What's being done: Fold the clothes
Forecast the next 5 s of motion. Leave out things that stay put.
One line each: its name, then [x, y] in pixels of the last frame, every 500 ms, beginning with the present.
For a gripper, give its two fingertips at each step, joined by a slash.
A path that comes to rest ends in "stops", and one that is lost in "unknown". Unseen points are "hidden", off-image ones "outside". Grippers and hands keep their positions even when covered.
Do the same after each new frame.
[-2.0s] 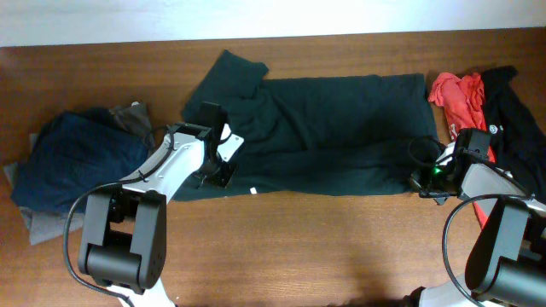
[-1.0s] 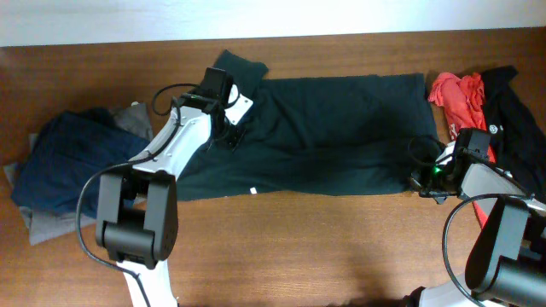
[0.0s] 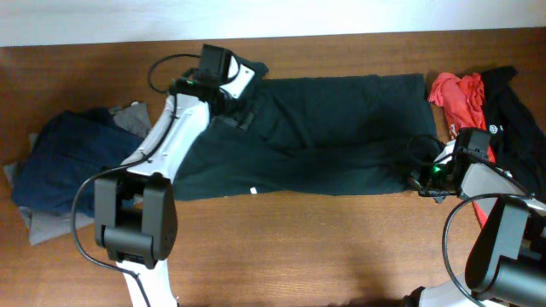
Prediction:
robot's left gripper: [213, 99]/[247, 115] [173, 166]/[208, 164] [190, 189]/[190, 189] [179, 189]/[179, 189] stops
robot's right gripper: [405, 176]/[409, 180] [401, 174]/[408, 179] [392, 170]/[403, 177] [425, 181]/[438, 194] [432, 187]/[433, 188] [451, 162]/[458, 169] [418, 163]/[429, 170] [418, 172]/[421, 174] [430, 155]/[430, 155] [448, 155]/[455, 160] [430, 160]/[439, 165]

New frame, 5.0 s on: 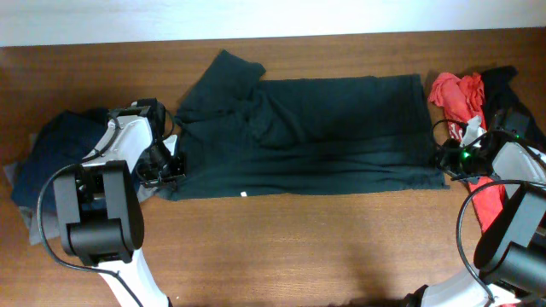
robot's right gripper: [430, 160]/[439, 165] [432, 153]/[434, 154] [421, 164]/[424, 166] [429, 151]/[429, 151] [431, 148]/[442, 153] [426, 153]/[436, 158] [427, 154]/[427, 154] [423, 151]/[435, 157] [425, 157]/[426, 157] [437, 135]/[437, 135] [443, 131]/[456, 137]

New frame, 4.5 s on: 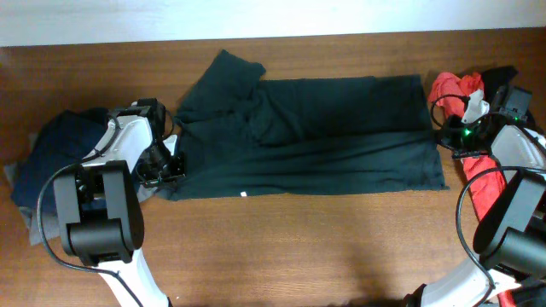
dark green t-shirt: [300, 135] [300, 135] [300, 135] [300, 135] [304, 137] [317, 148] [325, 156] stops
robot's left gripper: [175, 188]/[175, 188] [175, 188]/[175, 188] [168, 184]/[182, 182] [185, 154]/[201, 154] [196, 186]/[216, 186] [193, 204]/[206, 204] [188, 215]/[200, 214] [192, 120]/[218, 123] [233, 67]/[257, 76] [244, 69]/[267, 80] [251, 76]/[251, 76]
robot's right gripper: [437, 135]/[437, 135] [443, 131]/[456, 137] [419, 147]/[429, 154] [403, 162]/[413, 170] [422, 182]/[422, 182] [445, 205]/[445, 205] [453, 210]/[457, 215] [471, 144]/[482, 157] [431, 136]/[444, 146] stops

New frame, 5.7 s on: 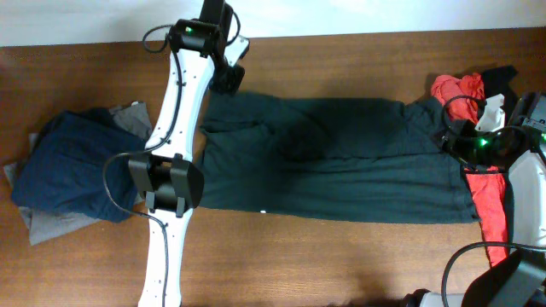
dark green t-shirt: [327, 159] [329, 162] [332, 165] [332, 167] [331, 168] [328, 167] [322, 165] [317, 163] stops
robot's left gripper: [226, 88]/[226, 88] [238, 111]/[238, 111] [236, 154]/[236, 154] [228, 171]/[232, 172] [209, 136]/[224, 139] [209, 115]/[224, 117] [211, 127]/[211, 127] [183, 128]/[183, 128] [185, 127]/[185, 127] stops
robot's right gripper: [431, 135]/[444, 144] [431, 135]/[444, 145] [431, 135]/[444, 145] [430, 134]/[445, 145] [428, 131]/[446, 141] [424, 131]/[443, 139] [423, 130]/[444, 138] [411, 112]/[427, 119] [410, 96]/[425, 104] stops

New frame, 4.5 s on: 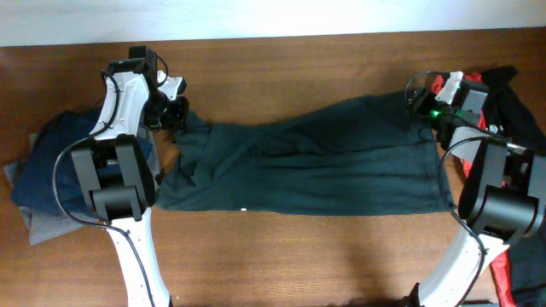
dark green t-shirt: [317, 163] [317, 163] [317, 162] [317, 161] [313, 166] [310, 168] stops
robot's left gripper: [185, 127]/[185, 127] [187, 126]/[187, 126] [188, 126]/[188, 126] [188, 126]/[188, 126] [188, 127]/[188, 127] [189, 127]/[189, 127] [176, 121]/[194, 118] [231, 114]/[255, 120] [230, 122]/[253, 130] [241, 135]/[243, 135] [236, 131]/[240, 132]
robot's right gripper: [405, 91]/[421, 100] [409, 92]/[423, 100] [408, 98]/[409, 98] [441, 88]/[442, 88] [444, 115]/[444, 115] [453, 140]/[453, 140] [454, 147]/[454, 147] [453, 144]/[453, 144] stops

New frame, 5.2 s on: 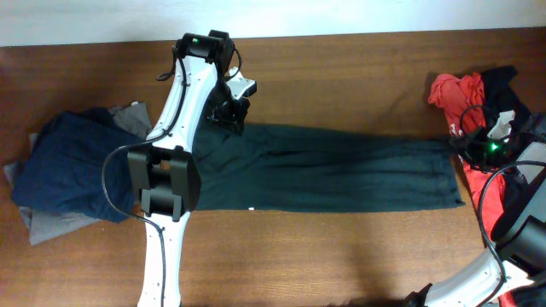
dark green t-shirt: [309, 170] [309, 170] [309, 169] [311, 171] [309, 175] [305, 179] [304, 178] stops
robot's left gripper: [234, 130]/[241, 132] [233, 128]/[244, 131] [234, 144]/[234, 144] [230, 135]/[230, 135] [222, 174]/[222, 174] [206, 165]/[206, 165] [194, 163]/[209, 167] [190, 158]/[207, 162] [142, 130]/[171, 127] [137, 128]/[168, 124] [137, 128]/[168, 124]
robot's right gripper: [450, 142]/[451, 142] [450, 141]/[450, 142] [451, 137]/[451, 137] [457, 133]/[457, 133] [453, 155]/[453, 155] [462, 172]/[463, 174] [461, 172]/[466, 178] [456, 158]/[468, 173] [460, 167]/[477, 182] [449, 170]/[465, 183] [443, 171]/[457, 185]

